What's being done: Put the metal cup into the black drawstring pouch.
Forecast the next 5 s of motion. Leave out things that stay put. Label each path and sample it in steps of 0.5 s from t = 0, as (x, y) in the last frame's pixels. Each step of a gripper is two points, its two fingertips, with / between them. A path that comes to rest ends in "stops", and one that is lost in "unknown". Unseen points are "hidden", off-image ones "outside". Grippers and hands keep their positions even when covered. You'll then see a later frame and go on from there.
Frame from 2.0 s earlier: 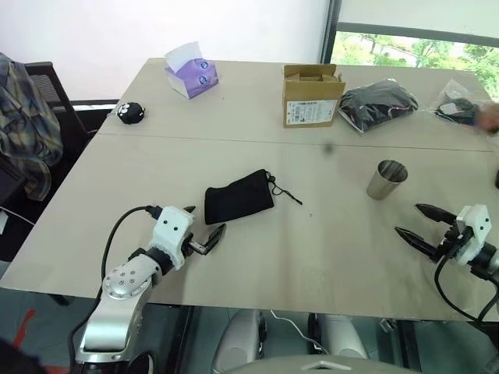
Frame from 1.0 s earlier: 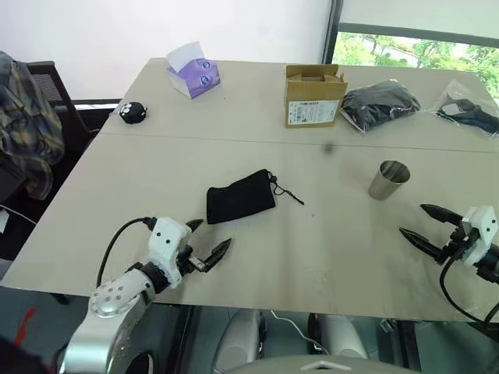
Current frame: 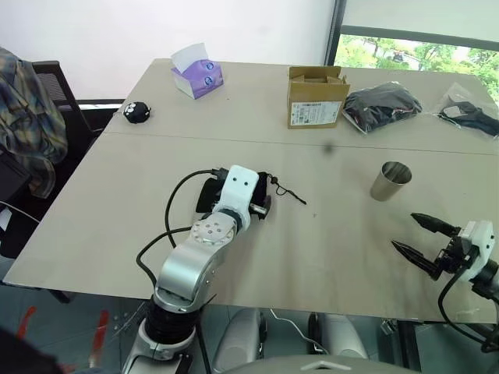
black drawstring pouch: (232, 195) (236, 187) (241, 178) (253, 173) (263, 168) (262, 167) (267, 160) (268, 155) (266, 157) (263, 150) (258, 142)
metal cup: (391, 181) (390, 181) (391, 181) (389, 181) (399, 182) (399, 179) (360, 166) (324, 149) (303, 155) (288, 151) (273, 145)
left gripper: (248, 184)/(269, 196) (249, 178)/(263, 186) (251, 171)/(256, 175) (256, 167)/(260, 170) (262, 161)/(266, 164) (262, 159)/(266, 162) (269, 151)/(272, 154) (273, 146)/(276, 149) (273, 148)/(276, 151) (276, 146)/(279, 149) (276, 140)/(279, 143)
right gripper: (411, 214)/(391, 241) (409, 192)/(389, 222) (411, 164)/(388, 196) (397, 171)/(380, 204) (404, 189)/(401, 194) (405, 187)/(402, 192) (367, 173)/(364, 178) (331, 155)/(327, 160) (307, 162)/(305, 166) (292, 158)/(289, 162) (276, 154)/(273, 158)

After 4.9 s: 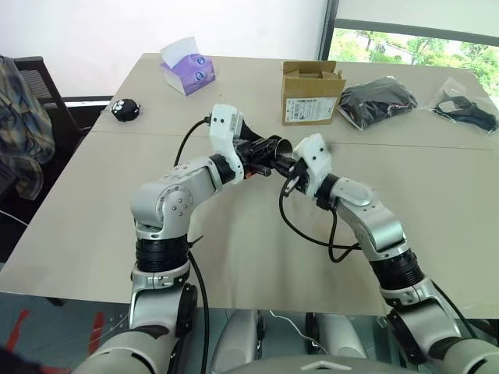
black drawstring pouch: (257, 143) (264, 139) (276, 151) (285, 159) (288, 154) (287, 153) (282, 157) (286, 153) (279, 154) (275, 162) (273, 163)
metal cup: (272, 146) (278, 141) hidden (286, 164) (289, 158) (287, 157) (281, 162) (287, 158) (278, 161) (273, 167) (272, 169)
left gripper: (275, 139)/(278, 143) (281, 141)/(284, 144) (284, 139)/(287, 142) (287, 139)/(290, 142) (286, 133)/(290, 136) (283, 132)/(286, 135) (279, 137)/(282, 140) (283, 132)/(286, 135) (276, 130)/(278, 133) (274, 137)/(276, 141) (272, 140)/(274, 143)
right gripper: (273, 157)/(270, 161) (287, 143)/(284, 146) (282, 150)/(274, 163) (299, 156)/(284, 176) (312, 165)/(295, 182) (311, 161)/(305, 167) (335, 127)/(332, 130) (329, 161)/(320, 171) (302, 157)/(294, 174) (291, 180)/(282, 192) (289, 179)/(285, 184)

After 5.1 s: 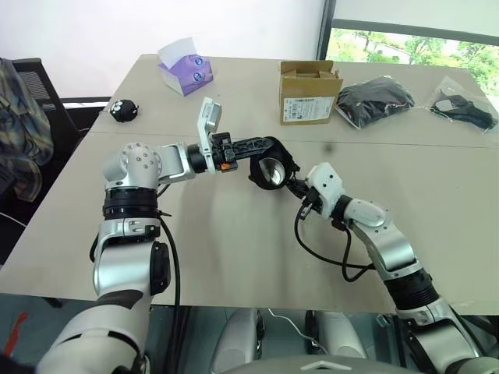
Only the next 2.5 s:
black drawstring pouch: (272, 164) (269, 162) (288, 146) (291, 162) (293, 164) (313, 154)
left gripper: (271, 140)/(274, 143) (264, 145)/(267, 148) (280, 97)/(295, 108) (291, 88)/(304, 100) (298, 101)/(305, 108) (292, 117)/(307, 140)
right gripper: (288, 178)/(285, 182) (339, 116)/(336, 119) (316, 15)/(310, 22) (295, 45)/(291, 52) (306, 42)/(302, 48) (372, 0)/(366, 0)

